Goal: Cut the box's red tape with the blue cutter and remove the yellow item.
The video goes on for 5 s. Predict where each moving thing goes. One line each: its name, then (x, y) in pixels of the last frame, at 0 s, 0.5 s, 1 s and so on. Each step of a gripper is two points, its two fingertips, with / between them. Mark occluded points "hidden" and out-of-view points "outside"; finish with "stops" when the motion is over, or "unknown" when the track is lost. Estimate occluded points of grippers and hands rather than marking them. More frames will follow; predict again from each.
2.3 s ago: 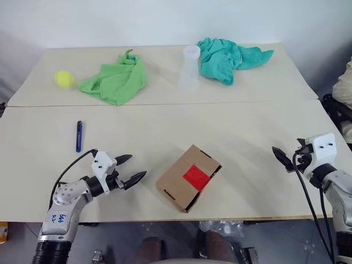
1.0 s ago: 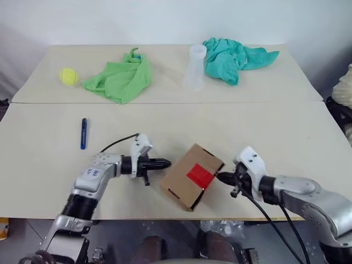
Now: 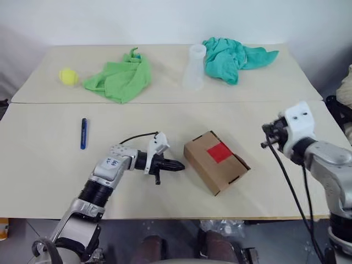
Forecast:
cardboard box with red tape: (216, 163) (212, 160) (208, 161) (208, 165) stops
left gripper: (184, 166)/(185, 168) (186, 140)/(186, 142) (192, 137)/(192, 140) (191, 141)/(191, 143) (171, 134)/(175, 136) (133, 117)/(143, 120) (93, 109)/(110, 111) (83, 121)/(98, 122) (74, 131)/(89, 130) (67, 139)/(82, 137) (66, 140)/(81, 138)
right gripper: (262, 128)/(265, 127) (246, 166)/(248, 165) (235, 174)/(236, 173) (239, 178)/(240, 176) (242, 166)/(246, 160) (237, 141)/(248, 129) (229, 122)/(245, 103) (224, 125)/(236, 104) (220, 126)/(229, 105) (217, 128)/(225, 105) (217, 128)/(225, 105)

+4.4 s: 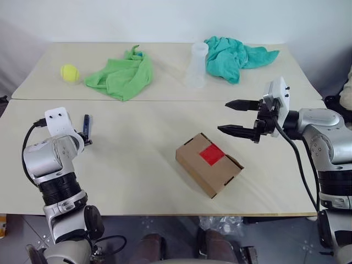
blue cutter: (86, 130) (85, 130) (85, 130) (86, 130) (88, 129) (89, 128) (87, 129) (85, 130) (98, 132) (119, 133) (121, 132)
left gripper: (68, 139)/(82, 136) (66, 139)/(81, 138) (65, 140)/(80, 139) (67, 140)/(82, 138) (71, 139)/(85, 136) (73, 139)/(87, 135) (74, 139)/(86, 136) (78, 138)/(85, 136) (101, 144)/(104, 144) (130, 152)/(131, 154) (128, 138)/(136, 142)
right gripper: (217, 128)/(225, 105) (217, 128)/(225, 105) (217, 128)/(224, 105) (216, 128)/(225, 106) (216, 130)/(224, 108) (216, 130)/(224, 108) (216, 129)/(224, 107) (216, 129)/(224, 107) (204, 130)/(212, 110) (170, 143)/(173, 132) (159, 148)/(159, 146)

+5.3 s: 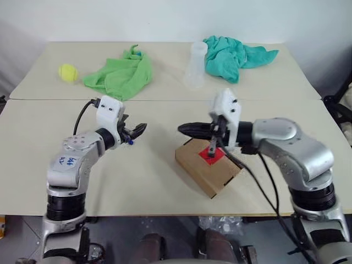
left gripper: (129, 116)/(147, 124) (112, 130)/(131, 129) (97, 141)/(118, 135) (104, 139)/(123, 133) (109, 137)/(127, 131) (111, 140)/(128, 135) (112, 142)/(127, 139) (114, 145)/(126, 142) (116, 144)/(123, 143) (118, 144)/(122, 144) (128, 171)/(130, 173)
right gripper: (178, 129)/(178, 128) (205, 116)/(205, 114) (207, 122)/(212, 108) (208, 125)/(215, 104) (208, 125)/(217, 102) (209, 126)/(218, 103) stops

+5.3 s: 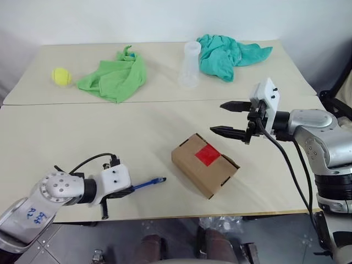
blue cutter: (144, 184) (144, 190) (142, 196) (143, 197) (145, 196) (147, 198) stops
left gripper: (134, 187)/(135, 190) (132, 189)/(133, 193) (133, 176)/(130, 200) (133, 179)/(132, 204) (135, 184)/(134, 205) (140, 195)/(140, 202) (143, 196)/(143, 202) stops
right gripper: (210, 128)/(219, 106) (202, 136)/(211, 112) (200, 138)/(209, 114) (200, 140)/(209, 115) (193, 160)/(196, 129) (178, 193)/(177, 160) (167, 205)/(169, 173) (162, 208)/(164, 187) (164, 200)/(164, 195) (161, 199)/(161, 195) (153, 199)/(153, 195)

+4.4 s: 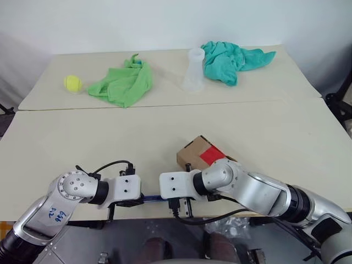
blue cutter: (150, 199) (150, 199) (151, 198) (153, 195) (156, 190) (155, 191) (155, 191) (153, 183) (159, 146) (178, 109) (189, 111)
left gripper: (144, 196)/(144, 202) (144, 196)/(144, 202) (144, 195)/(144, 201) (147, 193)/(147, 199) (149, 188)/(149, 194) (148, 189)/(148, 194) (147, 189)/(147, 195) (147, 181)/(147, 187) (153, 145)/(154, 150) (171, 108)/(172, 115) (183, 108)/(184, 115)
right gripper: (162, 199)/(162, 195) (154, 199)/(154, 195) (154, 193)/(154, 190) (161, 182)/(161, 179) (170, 173)/(170, 171) (161, 191)/(161, 188) (158, 192)/(158, 189) (166, 178)/(166, 174) (187, 135)/(193, 126) (191, 104)/(199, 95) (191, 106)/(191, 103)

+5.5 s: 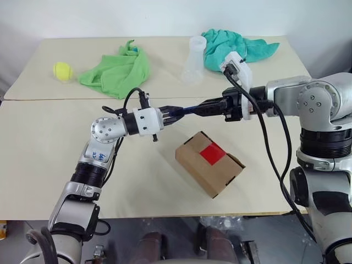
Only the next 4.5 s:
blue cutter: (189, 111) (204, 108) (222, 104) (238, 114) (237, 123) (237, 131) (232, 135) (232, 138) (235, 141) (237, 142)
left gripper: (183, 108)/(184, 115) (188, 112)/(189, 119) (193, 116)/(195, 124) (208, 136)/(208, 138) (206, 141)/(206, 143) (203, 146)/(203, 148) stops
right gripper: (193, 112)/(194, 108) (209, 109)/(210, 106) (229, 106)/(230, 102) (245, 116)/(247, 113) (243, 125)/(245, 121) (241, 133)/(243, 130) (235, 137)/(237, 134) (234, 141)/(235, 137) (237, 143)/(238, 140) (240, 146)/(242, 142)

